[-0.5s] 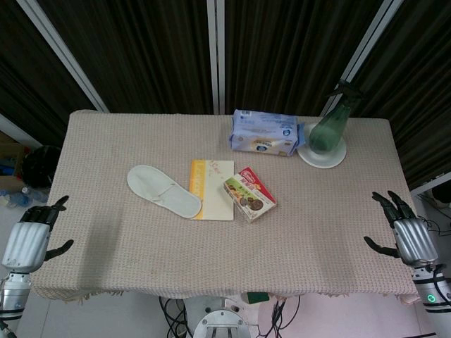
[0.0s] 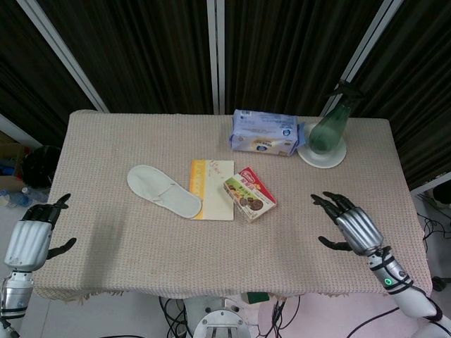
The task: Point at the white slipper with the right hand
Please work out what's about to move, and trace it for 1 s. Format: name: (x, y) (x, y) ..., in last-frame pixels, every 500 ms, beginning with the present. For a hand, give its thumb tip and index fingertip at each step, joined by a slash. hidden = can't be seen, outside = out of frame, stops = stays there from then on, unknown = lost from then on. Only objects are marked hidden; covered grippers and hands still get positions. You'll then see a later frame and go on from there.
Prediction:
right robot hand: (319, 238)/(311, 196) (231, 254)/(202, 237) (217, 255)/(185, 246)

